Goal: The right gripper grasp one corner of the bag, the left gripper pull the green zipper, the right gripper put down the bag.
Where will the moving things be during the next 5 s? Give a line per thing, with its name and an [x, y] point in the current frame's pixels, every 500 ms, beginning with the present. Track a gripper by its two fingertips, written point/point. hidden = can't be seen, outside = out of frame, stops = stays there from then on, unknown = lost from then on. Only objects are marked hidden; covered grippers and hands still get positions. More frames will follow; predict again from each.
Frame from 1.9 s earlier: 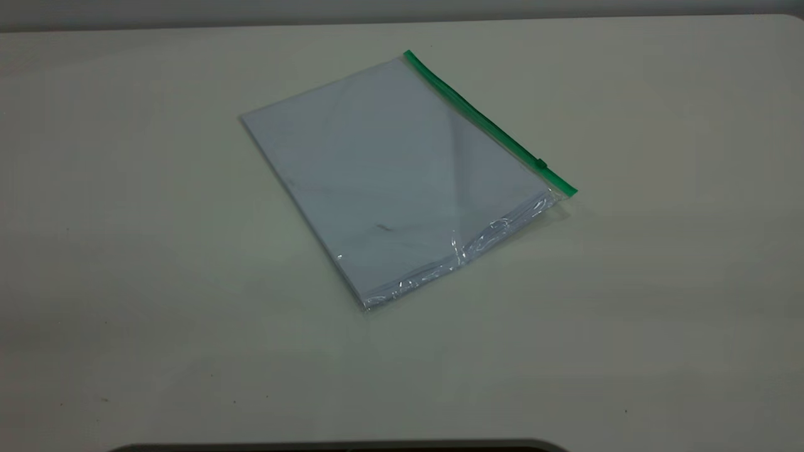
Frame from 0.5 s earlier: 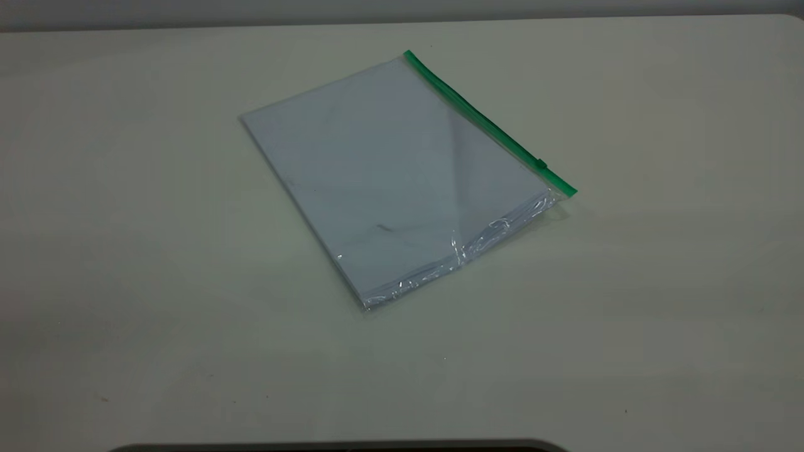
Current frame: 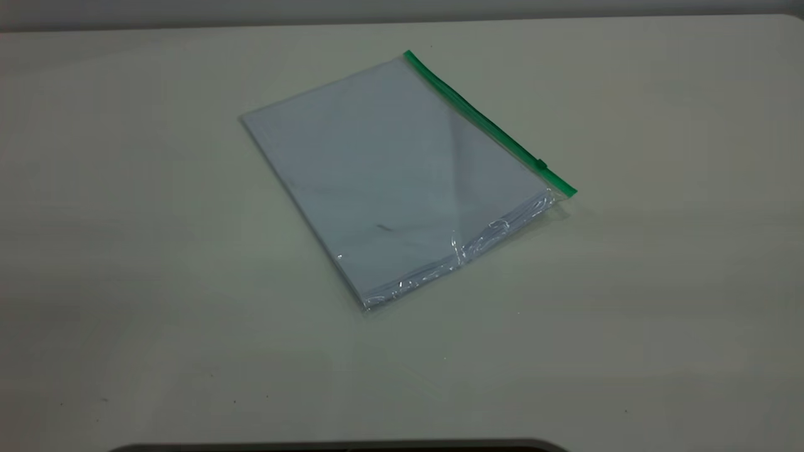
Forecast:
clear plastic bag with green zipper: [400, 176] [400, 176] [400, 176] [400, 176] [400, 176] [400, 199] [401, 221] [402, 244] [380, 215] [356, 184] [351, 178]
robot's left gripper: outside outside outside outside outside outside outside outside outside outside [410, 15]/[418, 31]
robot's right gripper: outside outside [681, 78]/[724, 92] [584, 134]/[615, 152] [561, 190]/[590, 206] [517, 189]/[543, 207] [522, 199]/[524, 200] [566, 268]/[568, 268] [492, 101]/[494, 101] [455, 108]/[456, 107] [454, 100]/[456, 99]

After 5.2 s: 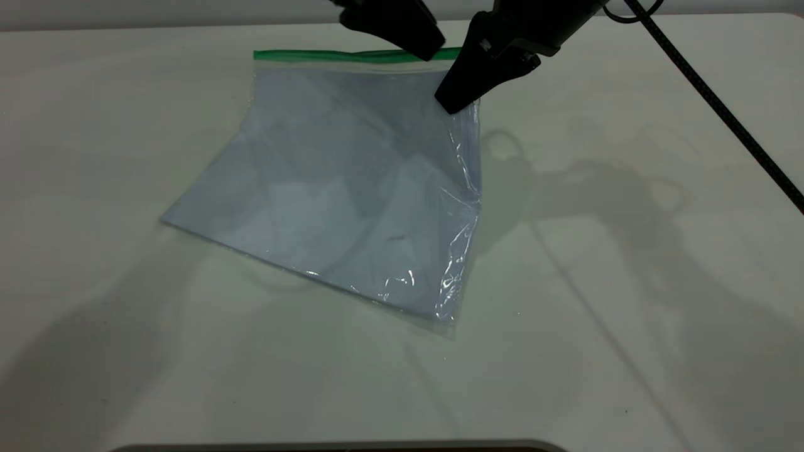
clear plastic bag with green zipper: [350, 178] [352, 178] [353, 180] [368, 176] [381, 173] [383, 164] [383, 155] [402, 149] [419, 148] [420, 158] [420, 180]
robot's left gripper: [428, 22]/[436, 40] [435, 47]/[442, 61] [441, 50]/[443, 56] [442, 41]/[444, 44] [444, 35]/[445, 38] [390, 27]/[392, 30] [321, 36]/[323, 39] [272, 42]/[274, 44] [241, 45]/[242, 48] [254, 6]/[260, 10] outside
robot's right gripper: [454, 100]/[455, 99] [455, 101]/[456, 100] [460, 101]/[461, 100] [480, 91]/[482, 90] [495, 78]/[497, 78] [496, 63]/[497, 63] [509, 53]/[510, 53] [541, 46]/[543, 46] [558, 44]/[559, 44] [566, 46]/[567, 46] [521, 113]/[533, 108]

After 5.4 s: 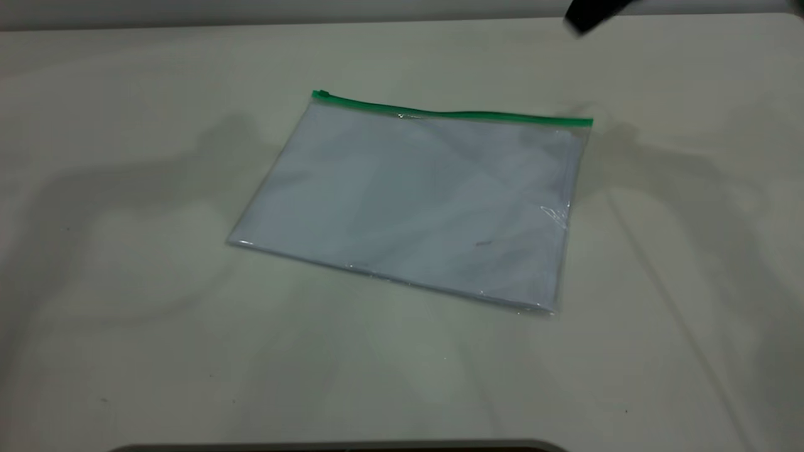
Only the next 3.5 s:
robot's right gripper: [579, 25]/[599, 12] outside outside outside outside outside outside outside

